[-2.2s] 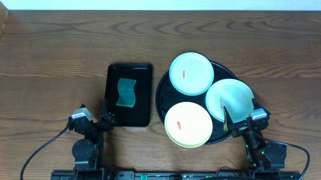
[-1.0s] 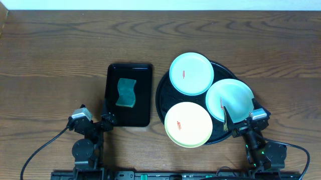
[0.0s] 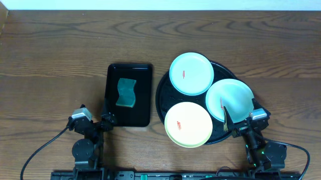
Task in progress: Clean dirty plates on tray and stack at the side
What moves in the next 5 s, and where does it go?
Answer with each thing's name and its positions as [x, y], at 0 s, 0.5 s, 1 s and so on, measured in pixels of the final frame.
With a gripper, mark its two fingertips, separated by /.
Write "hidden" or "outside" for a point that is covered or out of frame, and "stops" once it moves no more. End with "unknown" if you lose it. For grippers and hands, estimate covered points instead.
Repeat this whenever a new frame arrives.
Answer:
robot's left gripper: [84, 106]/[105, 100] [84, 106]/[105, 100] [84, 106]/[105, 100] [87, 102]/[108, 98] [86, 88]/[109, 81] [97, 92]/[117, 86] [119, 92]/[132, 91] [124, 93]/[128, 93] [125, 93]/[126, 93] [122, 89]/[123, 88] [127, 89]/[128, 89]
robot's right gripper: [224, 107]/[251, 100] [224, 107]/[251, 100] [224, 107]/[251, 100] [224, 107]/[251, 99] [231, 79]/[258, 75] [216, 64]/[237, 63] [209, 69]/[227, 67] [210, 70]/[228, 68] [214, 70]/[229, 69] [209, 69]/[221, 70] [211, 74]/[211, 74]

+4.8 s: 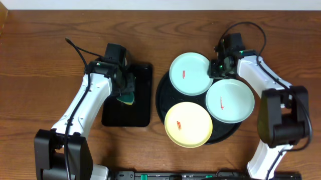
green and yellow sponge: [126, 91] [132, 84] [151, 73] [178, 81] [180, 84] [183, 81] [188, 83] [181, 82] [174, 79] [155, 80] [133, 86]
mint green plate: [192, 73] [191, 77] [189, 81] [189, 81] [189, 82] [190, 81] [190, 82] [188, 82] stops
yellow plate: [189, 125] [189, 125] [190, 126] [190, 126] [192, 126] [190, 126] [191, 126] [193, 127] stops
robot's left gripper: [125, 89]/[126, 89] [130, 86]/[131, 85] [149, 72]/[150, 72] [181, 81]/[182, 81] [181, 84]/[182, 84] [177, 81]/[178, 80] [195, 84]/[196, 84] [176, 81]/[177, 81] [168, 79]/[169, 79] [162, 78]/[164, 78] [118, 86]/[120, 85]
robot's right gripper: [209, 73]/[215, 73] [213, 76]/[213, 76] [210, 80]/[210, 80] [210, 79]/[210, 79] [211, 80]/[211, 80] [209, 81]/[209, 81] [211, 81]/[211, 81] [210, 81]/[210, 81] stops

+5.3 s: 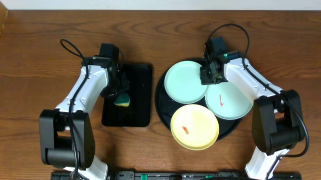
mint green plate: [187, 82] [187, 80] [163, 66] [144, 62] [135, 61] [134, 60] [134, 61] [132, 63] [132, 63] [136, 65] [140, 68]
robot's left gripper: [119, 92]/[121, 92] [110, 90]/[125, 85] [98, 85]/[117, 80] [94, 91]/[113, 85] stops
robot's right gripper: [208, 79]/[208, 79] [207, 74]/[207, 74] [181, 56]/[181, 56] [157, 50]/[157, 50] [151, 50]/[151, 50] [151, 49]/[151, 49] [151, 49]/[151, 49] [147, 51]/[147, 51] [145, 50]/[145, 50] [147, 50]/[147, 50] [146, 54]/[146, 54]

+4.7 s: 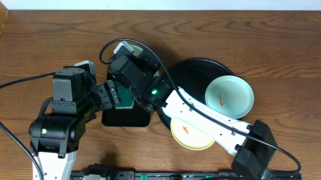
mint green plate: [137, 67] [142, 69] [146, 70] [146, 78] [177, 65] [187, 74] [190, 71] [221, 65] [281, 76] [291, 94] [288, 98]
robot's right gripper: [146, 52]/[146, 52] [148, 53]/[148, 53] [152, 54]/[152, 54] [153, 57]/[153, 57] [197, 54]/[197, 54] [209, 66]/[209, 66] [204, 68]/[204, 68] [251, 57]/[251, 57] [313, 89]/[313, 89] [310, 113]/[310, 113] [306, 101]/[312, 108]

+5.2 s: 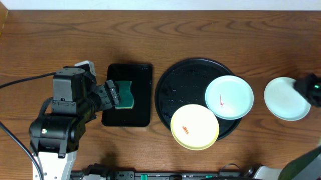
mint green plate: [229, 98] [230, 97] [229, 97] [222, 88] [197, 77] [190, 76] [190, 77] [191, 75] [196, 68] stops
yellow plate: [195, 127] [195, 127] [195, 127] [194, 127] [194, 127] [194, 127] [193, 126] [191, 120] [196, 111] stops
robot's left gripper: [92, 92]/[116, 85] [92, 92]/[116, 85] [92, 92]/[116, 85] [92, 93]/[116, 85] [92, 92]/[116, 85] [92, 92]/[116, 85] [92, 92]/[116, 85] [92, 93]/[116, 85] [92, 93]/[116, 85] [92, 86]/[116, 80] [101, 91]/[124, 85]
robot's right gripper: [293, 81]/[302, 89] [241, 88]/[253, 91] [246, 90]/[254, 92] [246, 91]/[246, 91] [218, 73]/[218, 73] [212, 79]/[220, 80] [212, 112]/[218, 112] [210, 114]/[210, 114] [215, 108]/[220, 108] [216, 109]/[221, 109] [210, 98]/[215, 98]

